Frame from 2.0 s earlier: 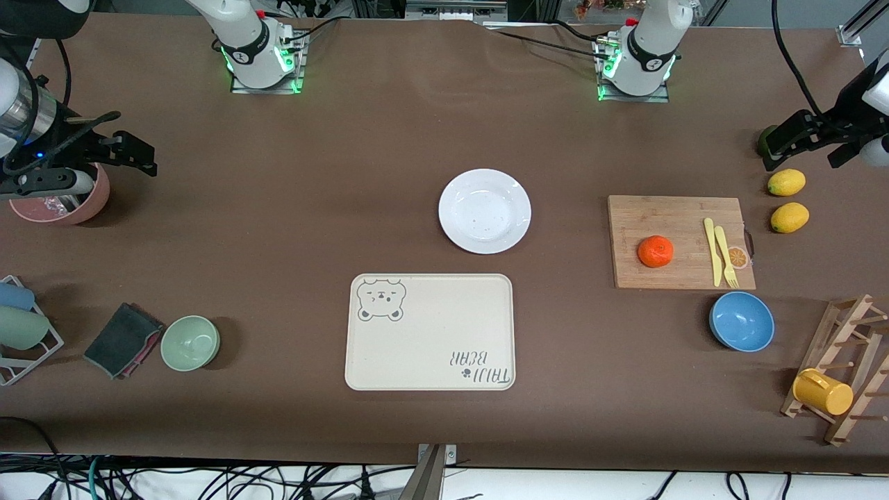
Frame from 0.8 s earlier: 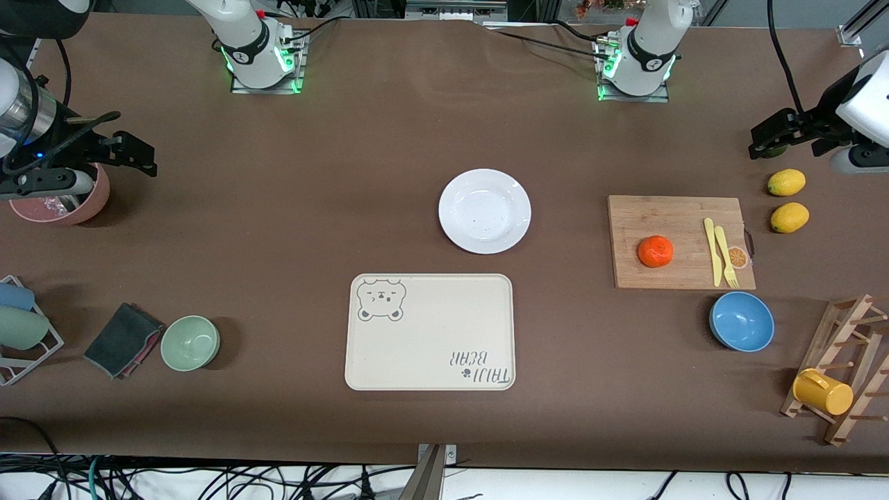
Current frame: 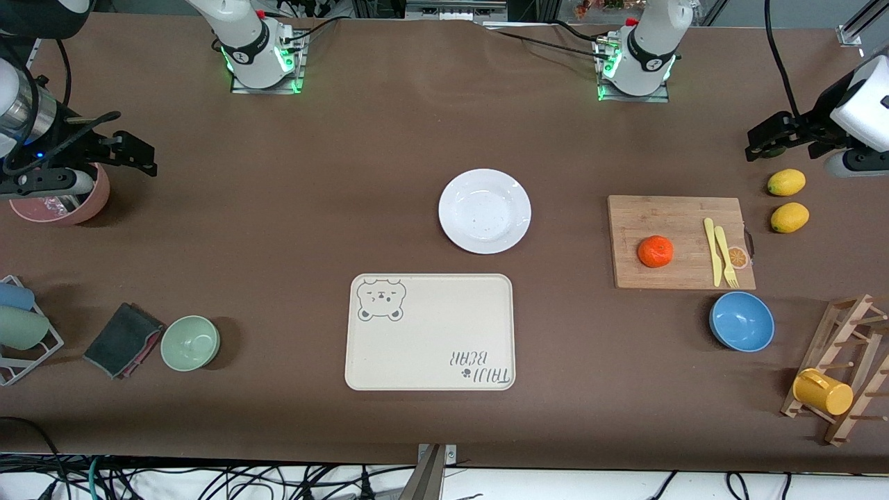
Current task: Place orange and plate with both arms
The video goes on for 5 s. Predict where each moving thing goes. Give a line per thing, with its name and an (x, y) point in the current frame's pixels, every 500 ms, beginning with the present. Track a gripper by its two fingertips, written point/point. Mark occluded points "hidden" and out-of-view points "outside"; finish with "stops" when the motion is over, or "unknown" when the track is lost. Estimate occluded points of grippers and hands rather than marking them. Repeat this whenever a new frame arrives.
robot's left gripper: (750, 155)/(808, 153) (749, 155)/(807, 153) (749, 155)/(807, 153) (749, 155)/(807, 153) (750, 155)/(808, 153) (752, 155)/(810, 153) (751, 155)/(810, 153) (752, 155)/(810, 153) (752, 156)/(810, 153) (750, 176)/(805, 172) (695, 231)/(740, 228)

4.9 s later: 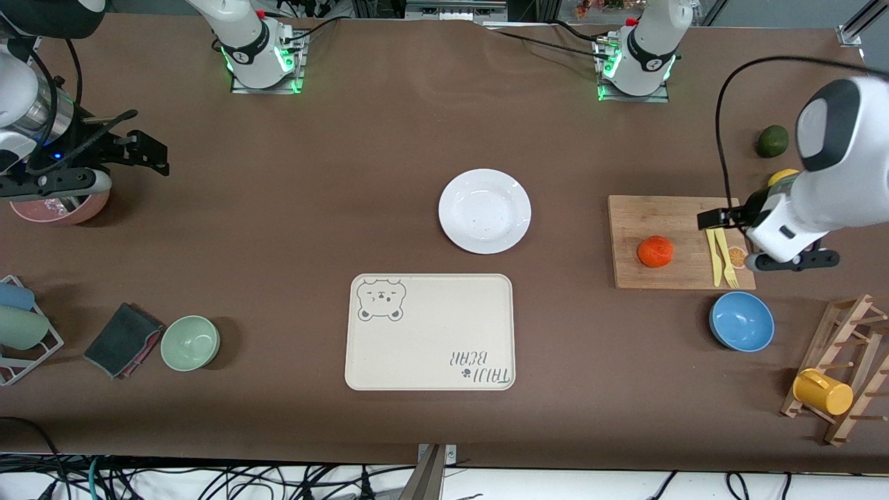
orange: (656, 251) (656, 251) (656, 251) (656, 251) (624, 248) (563, 241) (526, 231) (507, 219) (488, 208) stops
robot's left gripper: (701, 224)/(747, 221) (667, 248)/(706, 245) (646, 249)/(683, 247) (644, 250)/(675, 249) (636, 254)/(662, 254) (559, 245)/(586, 245) (496, 222)/(522, 220) (470, 203)/(495, 199) (472, 216)/(506, 209) (549, 245)/(588, 236) (639, 230)/(682, 224)
robot's right gripper: (111, 176)/(164, 170) (111, 175)/(164, 170) (111, 175)/(165, 170) (113, 175)/(166, 170) (113, 175)/(166, 170) (113, 175)/(166, 170) (113, 175)/(166, 170) (114, 175)/(167, 170) (162, 187)/(209, 178) (262, 196)/(297, 184) (374, 228)/(401, 224)

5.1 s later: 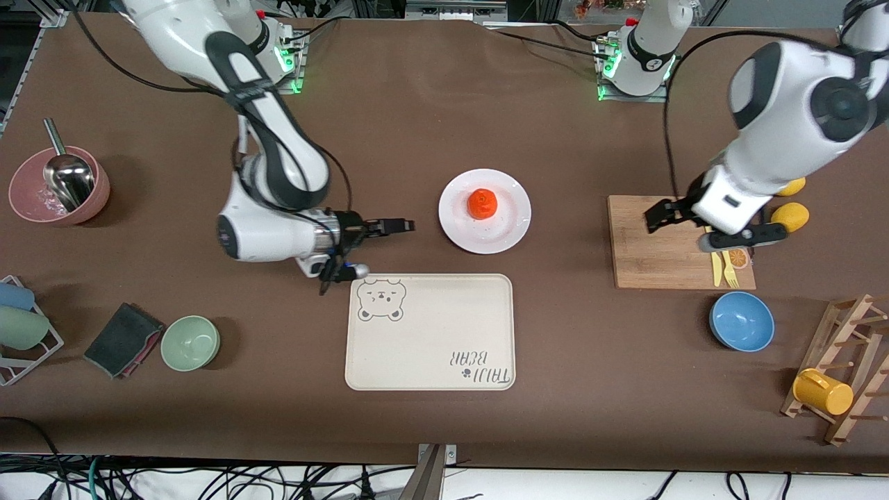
orange: (482, 204) (482, 204) (483, 204) (483, 204) (483, 204) (483, 204) (482, 213) (480, 229) (455, 290) (447, 319) (448, 324)
white plate: (485, 211) (486, 211) (487, 211) (488, 211) (488, 211) (488, 211) (486, 220) (484, 237) (455, 299) (444, 328) (442, 333)
robot's left gripper: (651, 227)/(695, 221) (725, 191)/(778, 184) (736, 189)/(790, 183) (765, 184)/(820, 177) (779, 184)/(835, 176) stops
robot's right gripper: (386, 230)/(413, 226) (425, 238)/(447, 231) (436, 232)/(458, 219) (441, 228)/(462, 213) (442, 225)/(463, 211) (449, 221)/(461, 213) (456, 217)/(457, 216) (452, 238)/(453, 237) (416, 297)/(417, 297) (409, 320)/(410, 320) (397, 323)/(408, 320)

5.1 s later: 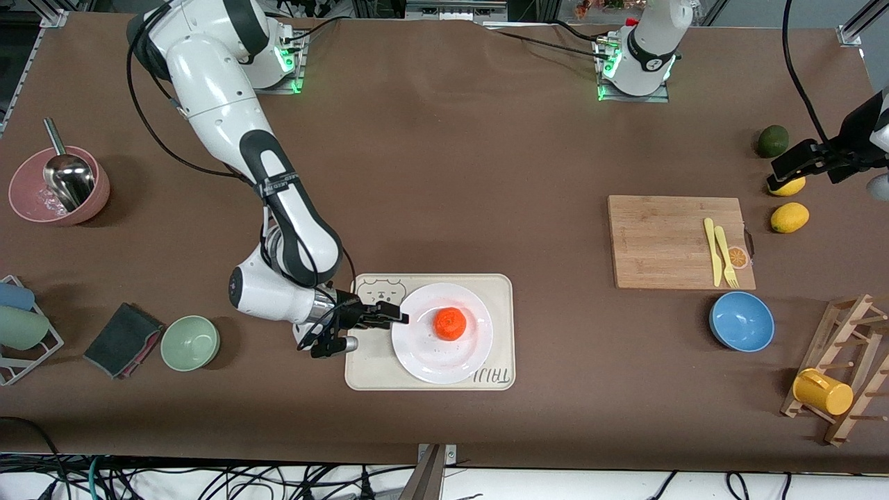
robot's right gripper: (388, 325)/(405, 319) (342, 325)/(375, 306) (242, 268)/(283, 247) (132, 214)/(183, 199) (77, 174)/(132, 166) (85, 167)/(139, 163) (83, 170)/(138, 166) (89, 173)/(142, 171) stops

